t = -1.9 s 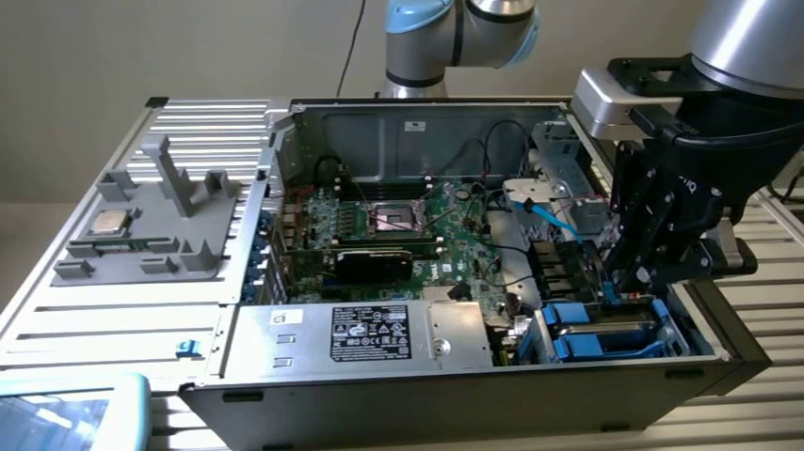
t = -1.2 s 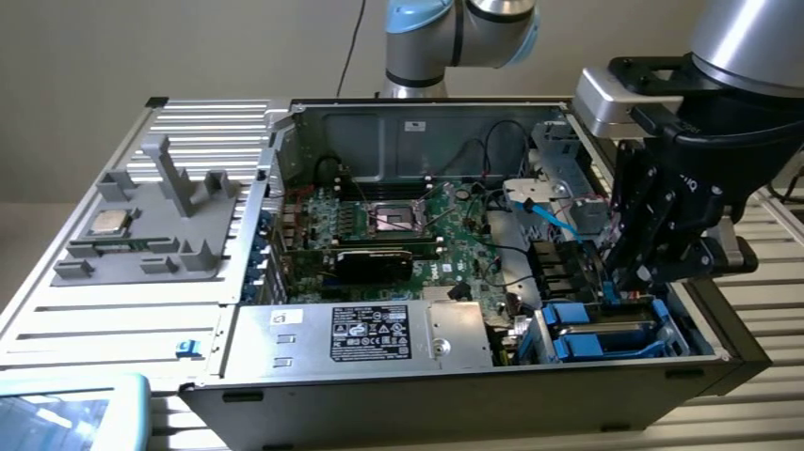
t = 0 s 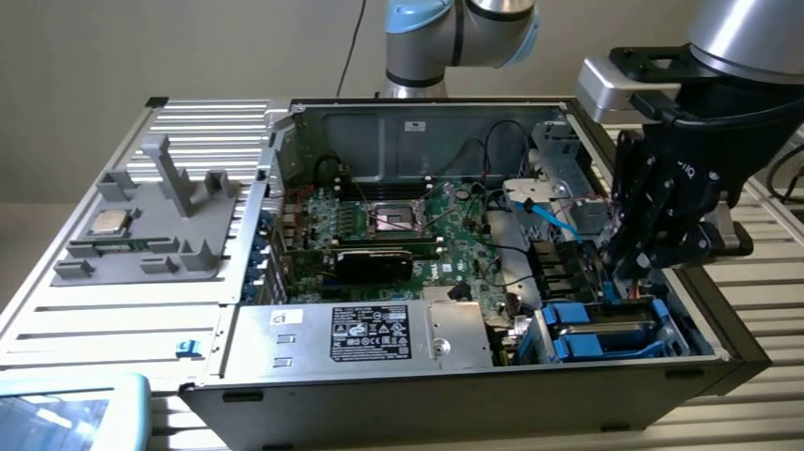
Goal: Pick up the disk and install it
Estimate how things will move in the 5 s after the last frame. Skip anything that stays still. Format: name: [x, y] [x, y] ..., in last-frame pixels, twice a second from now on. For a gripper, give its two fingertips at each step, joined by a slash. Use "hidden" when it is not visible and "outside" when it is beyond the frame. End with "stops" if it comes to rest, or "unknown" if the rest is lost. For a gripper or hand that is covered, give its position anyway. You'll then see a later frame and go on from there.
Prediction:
gripper: [621, 254]/[631, 272] [623, 249]/[633, 267] [622, 244]/[633, 262] [623, 244]/[632, 260] [628, 252]/[628, 252] stops

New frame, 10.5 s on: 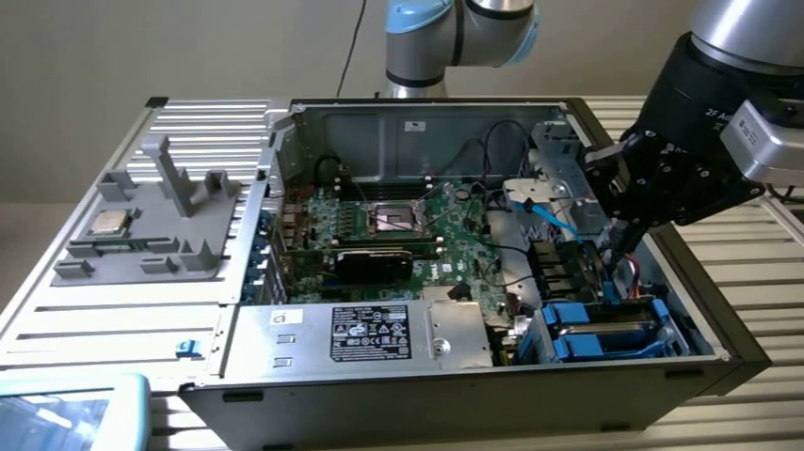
gripper: [620, 242]/[621, 242] [620, 242]/[621, 242] [620, 242]/[621, 242] [625, 249]/[625, 249] [625, 249]/[626, 249] [624, 249]/[624, 249] [623, 252]/[624, 252] [628, 263]/[628, 263] [623, 266]/[623, 266] [622, 274]/[623, 274] [620, 280]/[621, 280]

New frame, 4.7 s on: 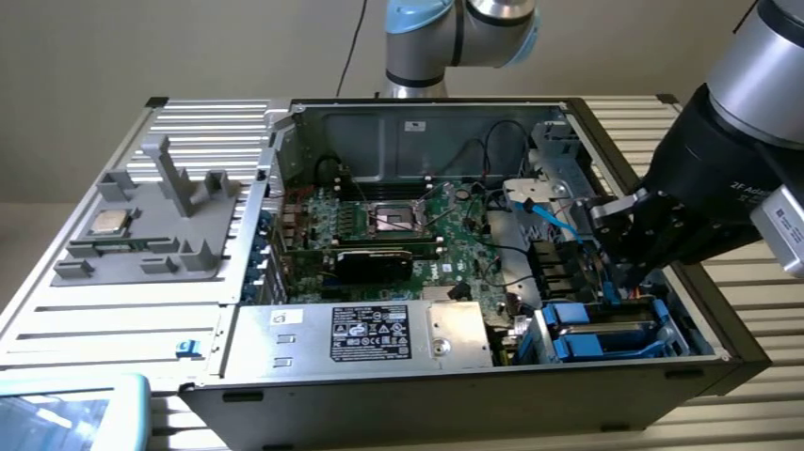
gripper: [623, 277]/[623, 277] [617, 283]/[617, 283] [615, 289]/[615, 289] [613, 293]/[614, 293] [611, 297]/[612, 297] [616, 291]/[617, 291] [640, 283]/[641, 283] [637, 287]/[638, 287] [633, 292]/[634, 292] [632, 294]/[633, 294] [632, 287]/[633, 287]

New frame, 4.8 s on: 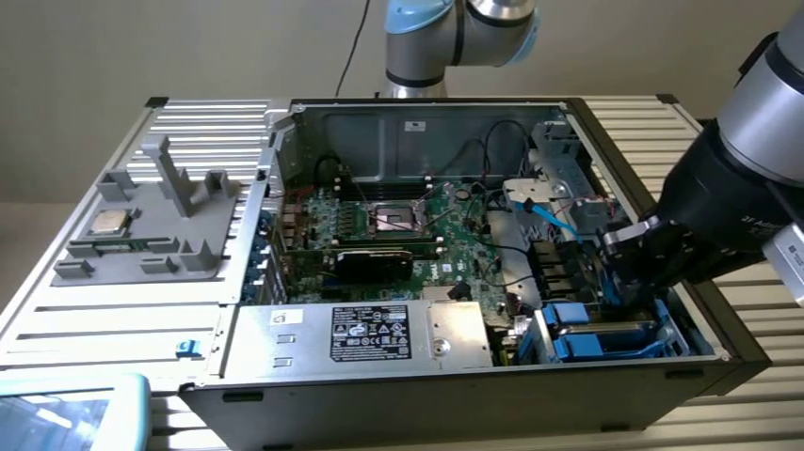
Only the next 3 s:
gripper: [631, 293]/[632, 293] [634, 278]/[635, 278] [633, 268]/[633, 268] [632, 256]/[633, 256] [626, 240]/[627, 240] [621, 232]/[621, 232] [620, 232]/[621, 232]

